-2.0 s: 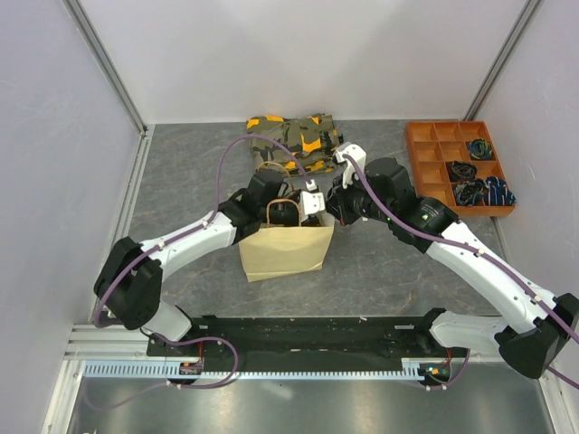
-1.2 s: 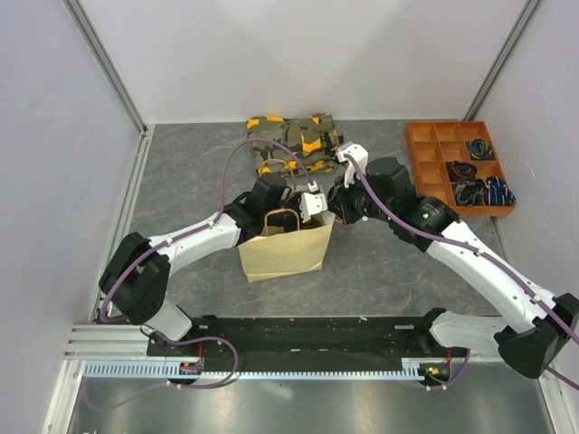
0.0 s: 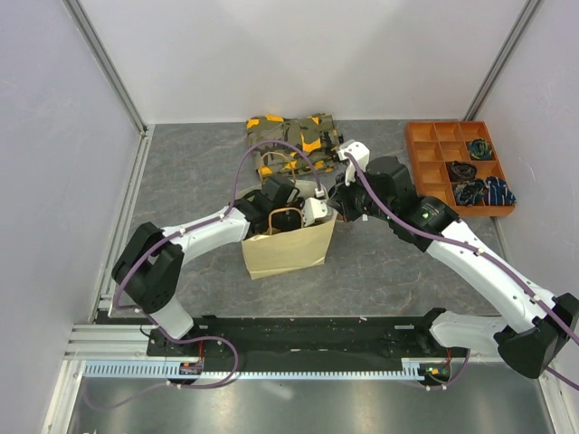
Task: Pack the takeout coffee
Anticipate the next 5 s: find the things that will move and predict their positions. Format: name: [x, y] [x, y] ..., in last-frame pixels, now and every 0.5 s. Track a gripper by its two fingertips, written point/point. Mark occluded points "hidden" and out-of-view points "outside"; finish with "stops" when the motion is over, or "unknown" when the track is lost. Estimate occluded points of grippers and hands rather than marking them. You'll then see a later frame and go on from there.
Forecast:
cream paper bag: [288, 231] [286, 223] [281, 239] [278, 237] [277, 234] [274, 234] [271, 235] [268, 237] [259, 233] [262, 233] [265, 238]
brown cardboard cup carrier: hidden [285, 228] [283, 236] [282, 236] [281, 235] [279, 235] [274, 235] [269, 235] [260, 234] [262, 235] [267, 237]
robot's left gripper: [309, 229]/[309, 231] [300, 216]/[304, 229] [297, 223]/[300, 238] [298, 191]/[305, 213] [250, 128]/[269, 153] [251, 166]/[264, 183] [259, 180]/[259, 180] [267, 200]/[267, 200] [258, 187]/[258, 187] [267, 188]/[267, 188] [271, 183]/[271, 183]
robot's right gripper: [328, 202]/[328, 202] [321, 189]/[321, 189] [316, 194]/[316, 194] [316, 201]/[316, 201] [316, 202]/[316, 202] [312, 202]/[312, 202] [299, 191]/[299, 191] [288, 185]/[288, 185] [290, 196]/[301, 180] [289, 164]/[289, 163] [287, 212]/[287, 212]

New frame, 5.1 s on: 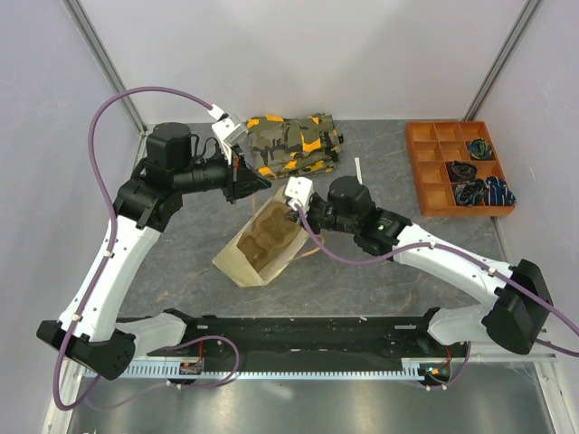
cream paper bag: [265, 239] [248, 224] [259, 237] [273, 240] [276, 244] [270, 246] [264, 248] [267, 253] [269, 254] [271, 253] [272, 250]
brown cardboard cup carrier: [268, 237] [250, 225] [260, 235] [276, 242] [281, 247] [275, 249] [270, 251] [270, 252] [270, 254] [271, 254] hidden
robot's left gripper: [271, 183]/[271, 183] [274, 183]/[274, 183] [273, 183]/[273, 183] [272, 199]/[272, 199] [269, 198]/[269, 198] [255, 181]/[256, 185] [280, 216]/[280, 216] [288, 230]/[288, 230] [294, 230]/[294, 230] [296, 230]/[296, 230] [292, 235]/[292, 235]
robot's right gripper: [285, 215]/[285, 215] [285, 213]/[285, 213] [290, 210]/[294, 201] [295, 198]/[310, 171] [313, 211]/[313, 211] [302, 209]/[302, 209] [299, 207]/[299, 207] [299, 207]/[299, 207] [298, 207]/[298, 207] [302, 205]/[302, 205] [301, 203]/[301, 203]

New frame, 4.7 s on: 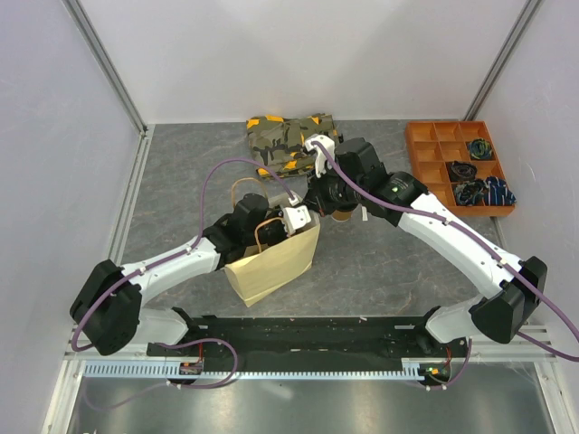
cream paper bag: [271, 252] [273, 249] [273, 247] [273, 246] [272, 242] [273, 245] [273, 247] [273, 244] [275, 242] [278, 240] [280, 238]
robot's left gripper: [296, 230]/[296, 230] [292, 238]/[292, 238] [291, 239]/[291, 239] [291, 242]/[291, 242] [285, 239]/[285, 239] [285, 238]/[285, 238] [291, 229]/[291, 229] [286, 240]/[286, 240] [288, 239]/[288, 239] [285, 229]/[285, 230] [281, 237]/[281, 237]
robot's right gripper: [302, 205]/[302, 205] [302, 202]/[302, 202] [305, 200]/[305, 200] [310, 197]/[310, 197] [307, 195]/[307, 195] [306, 194]/[306, 194] [309, 200]/[309, 200] [310, 199]/[310, 199] [314, 198]/[314, 198] stops

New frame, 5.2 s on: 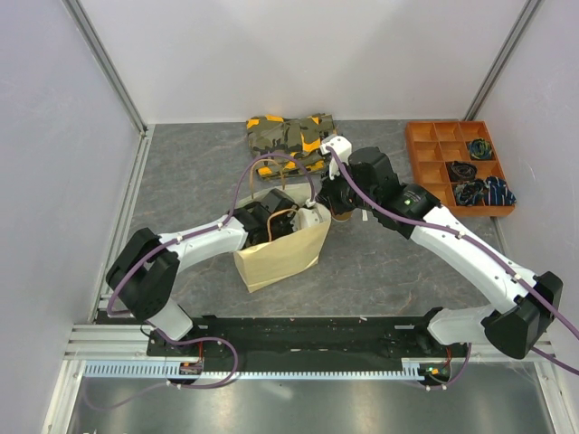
robot's left gripper: [281, 237]/[281, 237] [280, 238]/[281, 240] [277, 231]/[281, 240] [280, 231]/[281, 232] [264, 257]/[264, 257] [272, 233]/[275, 243] [278, 190]/[292, 216] [234, 129]/[258, 153] [235, 171]/[255, 193] [234, 187]/[252, 213] [236, 185]/[254, 208]

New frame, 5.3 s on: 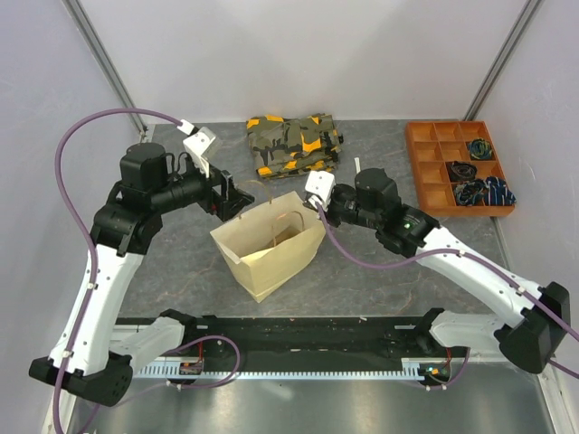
coffee cup with black lid: hidden [342, 203] [342, 203] [342, 203] [342, 203] [342, 203] [342, 203] [342, 203] [342, 201] [341, 195] [327, 155]
robot's left gripper: [232, 178]/[253, 197] [232, 172]/[254, 189] [235, 170]/[255, 184] [237, 170]/[258, 184] [237, 169]/[258, 184] [237, 168]/[258, 183] [237, 168]/[258, 183] [237, 168]/[258, 183] [238, 168]/[258, 183] [241, 171]/[255, 180] [249, 176]/[249, 176]
robot's right gripper: [304, 204]/[304, 204] [300, 210]/[314, 184] [307, 178]/[330, 152] [339, 180]/[362, 163] [339, 201]/[360, 184] [337, 203]/[357, 186] [336, 203]/[355, 188] [334, 204]/[353, 189] [335, 202]/[351, 189] [336, 193]/[353, 180] [324, 150]/[343, 137]

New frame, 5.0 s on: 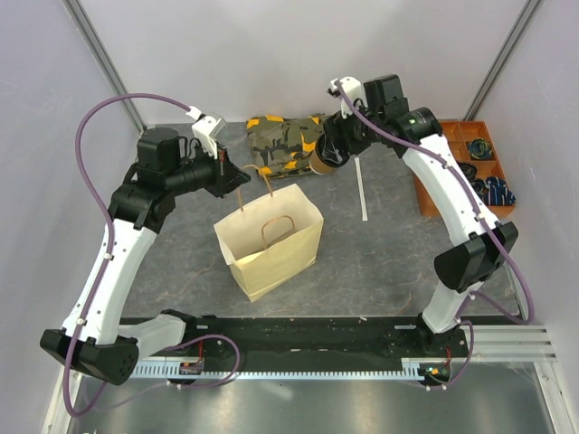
cream paper bag: [270, 241] [257, 223] [251, 224] [248, 234] [254, 238] [264, 242] [257, 256] [263, 252] [283, 236] [289, 255] [290, 256]
brown cardboard cup carrier: [275, 256] [248, 235] [246, 237] hidden hidden [259, 253] [253, 260] hidden [280, 248] [284, 262] [288, 262]
coffee cup with black lid: [328, 156] [305, 149] [281, 186] [274, 178] [272, 177] [281, 198] [283, 215] [282, 219] [286, 215] [288, 220] [289, 224]
robot's left gripper: [250, 176]/[250, 176] [243, 174]/[243, 174] [245, 179]/[245, 179] [249, 188]/[249, 188] [255, 189]/[255, 189] [261, 197]/[261, 197] [264, 216]/[264, 216] [267, 209]/[267, 209] [278, 201]/[278, 201] [273, 225]/[273, 225] [263, 222]/[263, 222]
robot's right gripper: [325, 155]/[344, 142] [313, 153]/[332, 134] [285, 194]/[299, 171] [277, 190]/[290, 165] [278, 185]/[291, 158] [284, 210]/[295, 184] [290, 228]/[299, 203] [280, 228]/[288, 202] [287, 226]/[295, 199] [290, 229]/[298, 203] [289, 235]/[294, 209]

